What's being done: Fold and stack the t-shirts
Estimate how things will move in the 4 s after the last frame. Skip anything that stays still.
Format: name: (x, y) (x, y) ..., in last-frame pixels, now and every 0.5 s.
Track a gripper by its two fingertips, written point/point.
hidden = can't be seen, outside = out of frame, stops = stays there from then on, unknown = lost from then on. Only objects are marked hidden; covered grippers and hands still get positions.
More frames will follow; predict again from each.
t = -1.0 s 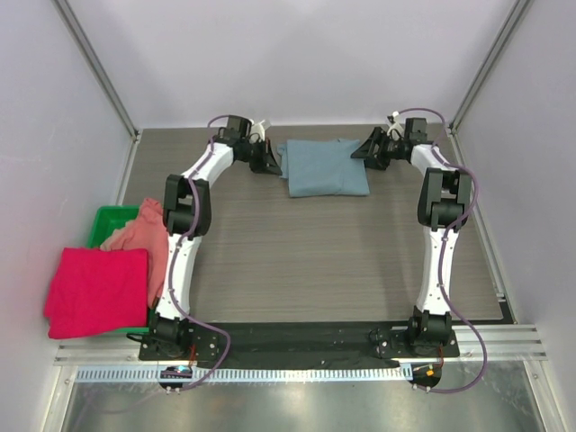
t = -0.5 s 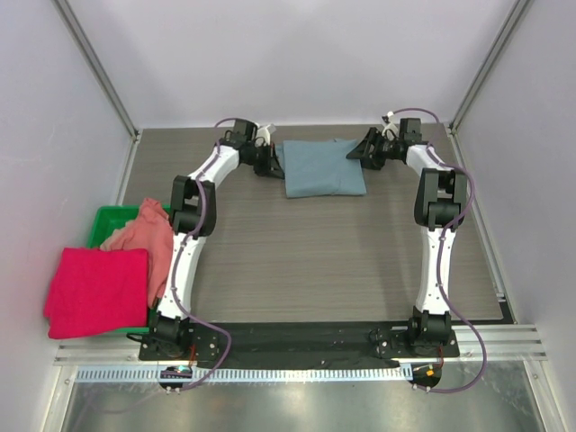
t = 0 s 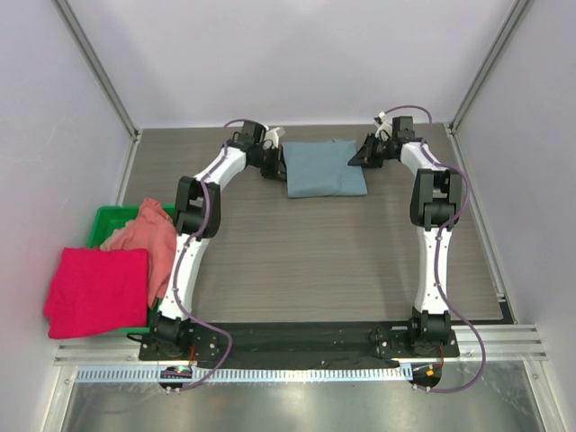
folded blue-gray t-shirt: (324, 167) (363, 161) (400, 153) (412, 150) (414, 152) (411, 154) (420, 150) stops
robot's left gripper: (291, 180)/(291, 180) (267, 169)/(267, 169) (267, 171)/(267, 171) (273, 175)/(273, 175) (279, 179)/(279, 179) (279, 179)/(279, 179) (278, 181)/(278, 181) (275, 178)/(279, 179) (251, 139)/(277, 148)
robot's right gripper: (349, 165)/(350, 166) (388, 155)/(389, 155) (431, 141)/(432, 142) (444, 144)/(446, 144) (444, 144)/(446, 144) (439, 157)/(440, 157) (450, 140)/(452, 140) (442, 141)/(468, 141) (357, 149)/(382, 142)

